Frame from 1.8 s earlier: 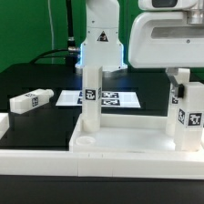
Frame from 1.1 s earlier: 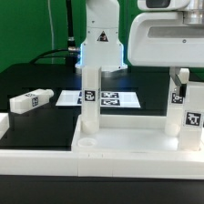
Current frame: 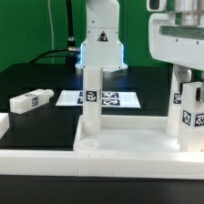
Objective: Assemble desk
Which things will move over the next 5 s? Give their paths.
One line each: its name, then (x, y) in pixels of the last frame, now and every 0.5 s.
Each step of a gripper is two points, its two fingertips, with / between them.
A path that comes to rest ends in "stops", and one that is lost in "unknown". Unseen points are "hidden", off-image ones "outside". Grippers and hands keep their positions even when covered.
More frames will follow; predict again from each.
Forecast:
white desk top: (137, 140) (137, 140) (137, 140) (137, 140) (137, 140) (137, 140) (137, 140) (133, 136) (126, 134) (131, 136) (132, 136)
white desk leg: (194, 118) (194, 118) (194, 118) (194, 118) (195, 118) (195, 118) (194, 118) (188, 117) (177, 116) (185, 113) (187, 113)
white desk leg: (92, 100) (92, 100) (92, 100) (92, 100) (92, 100) (92, 100) (93, 100) (94, 96) (96, 92) (88, 97) (86, 98)
white desk leg: (178, 102) (178, 102) (178, 102) (178, 102) (178, 102) (178, 102) (178, 102) (178, 102) (176, 102) (171, 99) (169, 99)
gripper: (189, 95)/(202, 99) (184, 89)/outside (176, 91)/outside (178, 92)/outside (181, 95)/outside (191, 95)/outside (190, 94)/outside (185, 94)/outside (169, 92)/(188, 96) (161, 85)/(202, 92) (124, 58)/(164, 61)

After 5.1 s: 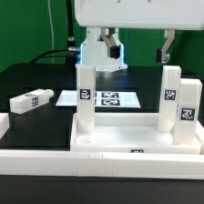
gripper: (118, 58)/(158, 62) (114, 60)/(154, 64) (40, 63)/(75, 65) (33, 64)/(67, 65) outside/(27, 71) outside/(27, 73) (8, 88)/(31, 92) (13, 89)/(36, 93) (13, 93)/(35, 96) (10, 93)/(32, 96) (8, 97)/(29, 101)

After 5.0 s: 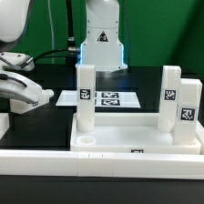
white desk leg: (31, 101) (31, 101) (31, 101) (31, 101) (32, 99) (35, 93) (39, 84) (43, 76) (45, 77) (47, 78) (50, 79)
gripper: (8, 97)/(29, 101) (9, 98)/(30, 102) (13, 101)/(34, 105) (13, 102)/(34, 106) (19, 104)/(29, 105) (24, 85)/(35, 86) (20, 86)/(31, 88) (33, 74)/(44, 75) (33, 77)/(44, 78) (43, 64)/(57, 64) (41, 65)/(56, 66)

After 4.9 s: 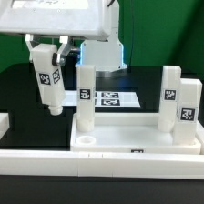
white desk leg: (49, 79) (56, 80) (69, 83) (75, 85) (85, 86) (85, 87) (86, 90) (87, 95) (89, 101) (89, 105) (89, 106)
gripper: (40, 64)/(55, 66) (43, 65)/(59, 67) (65, 69)/(83, 70) (66, 69)/(84, 71) (79, 68)/(98, 70) (79, 69)/(98, 71) (79, 71)/(99, 73) (78, 79)/(97, 81) (82, 84)/(100, 86) (81, 89)/(100, 91) (80, 89)/(102, 92)

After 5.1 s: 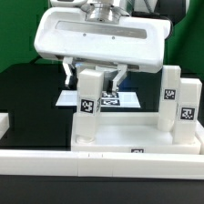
white desk leg: (89, 106) (89, 106) (89, 107) (90, 107) (91, 107) (93, 107) (94, 107) (91, 107) (85, 107) (84, 107) (83, 107)
gripper: (79, 88)/(103, 92) (66, 78)/(107, 84) (59, 63)/(103, 67) (63, 70)/(105, 72) (67, 71)/(108, 72) (68, 72)/(110, 73) (75, 75)/(117, 77) (74, 82)/(107, 84) (75, 84)/(94, 85) (75, 83)/(93, 85) (74, 83)/(86, 86)

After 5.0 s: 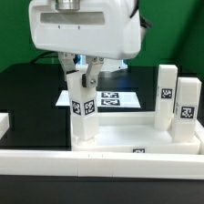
white desk leg: (186, 110) (187, 108) (186, 107) (186, 107) (186, 107) (186, 107) (186, 107) (185, 107) (184, 107) (185, 106) (184, 105)
white desk leg: (83, 107) (84, 108) (87, 108) (86, 108) (86, 108) (86, 108) (86, 108) (88, 108) (87, 108) (89, 108) (91, 109)
white desk leg: (84, 98) (82, 98) (81, 99) (81, 99) (81, 99) (81, 99) (81, 99) (80, 98) (80, 98) (80, 98) (78, 99)
white desk leg: (166, 97) (162, 96) (159, 95) (159, 95) (159, 95) (159, 95) (159, 95) (159, 95) (159, 95) (158, 94) (155, 93)
gripper: (74, 83)/(86, 86) (78, 83)/(83, 87) (86, 83)/(83, 88) (84, 82)/(90, 91) (78, 83)/(100, 91) (71, 84)/(107, 89) (66, 86)/(109, 87) (77, 86)/(96, 87) (77, 86)/(95, 88) (79, 86)/(92, 89) (84, 86)/(89, 90)

